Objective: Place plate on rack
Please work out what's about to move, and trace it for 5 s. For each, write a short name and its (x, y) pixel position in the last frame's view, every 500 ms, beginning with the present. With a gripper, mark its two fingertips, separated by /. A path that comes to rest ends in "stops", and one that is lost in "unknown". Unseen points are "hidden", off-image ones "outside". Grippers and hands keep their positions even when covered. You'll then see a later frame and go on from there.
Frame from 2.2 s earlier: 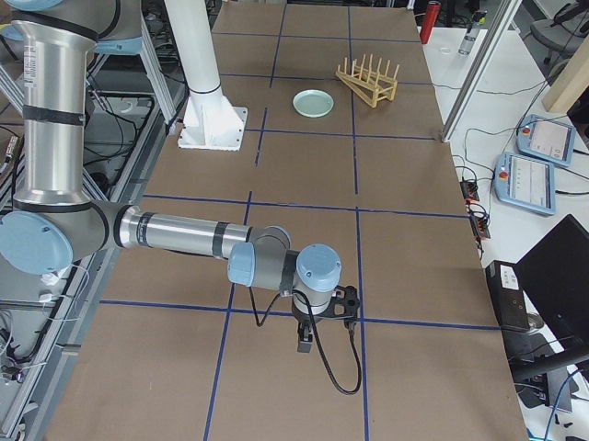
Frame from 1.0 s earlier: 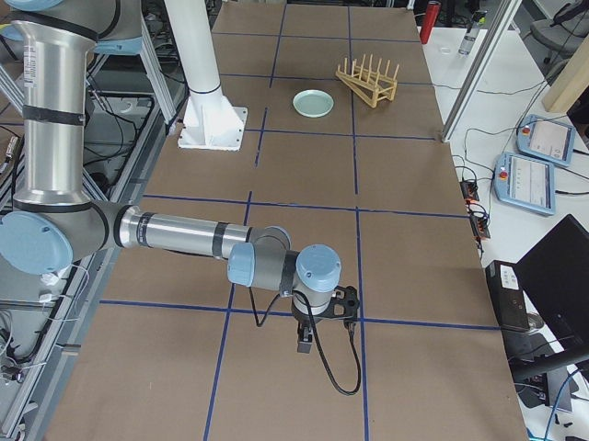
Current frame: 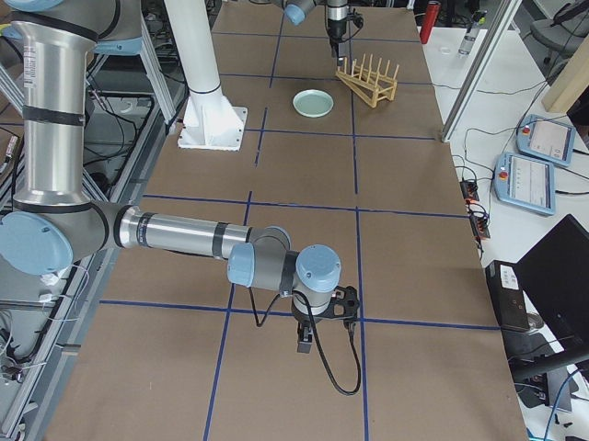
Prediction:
pale green plate: (313, 103) (313, 103) (313, 103) (313, 103) (313, 103) (314, 103) (316, 104) (327, 95) (356, 72) (379, 38) (387, 35)
robot's left gripper: (334, 60)/(338, 68) (325, 90)/(331, 104) (317, 105)/(322, 119) (315, 114)/(317, 119) (315, 115)/(316, 119) (315, 116)/(316, 118) (315, 117)/(316, 118) (328, 108)/(328, 109) (359, 71)/(359, 71) (383, 26)/(383, 26) (389, 22)/(389, 21)

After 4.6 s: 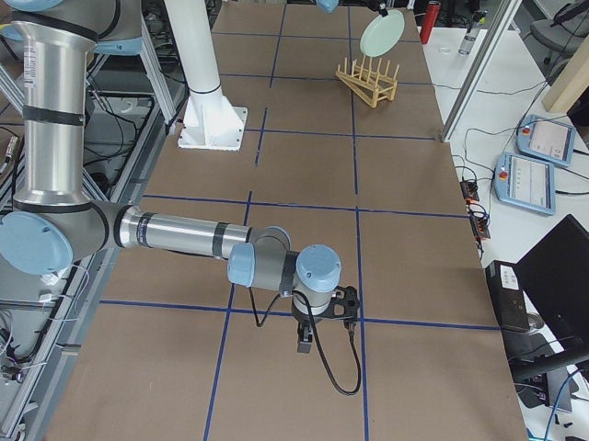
pale green plate: (382, 33) (388, 35) (392, 40) (393, 44) (394, 47) (390, 54) (387, 60) (385, 65) stops
robot's left gripper: (384, 23)/(384, 22) (389, 23)/(389, 22) (392, 32)/(392, 31) (394, 37)/(394, 37) (394, 38)/(394, 38) (391, 45)/(391, 44) (387, 53)/(387, 53) (386, 56)/(387, 54) (378, 59)/(385, 52) (359, 46)/(363, 50) (351, 12)/(348, 22)

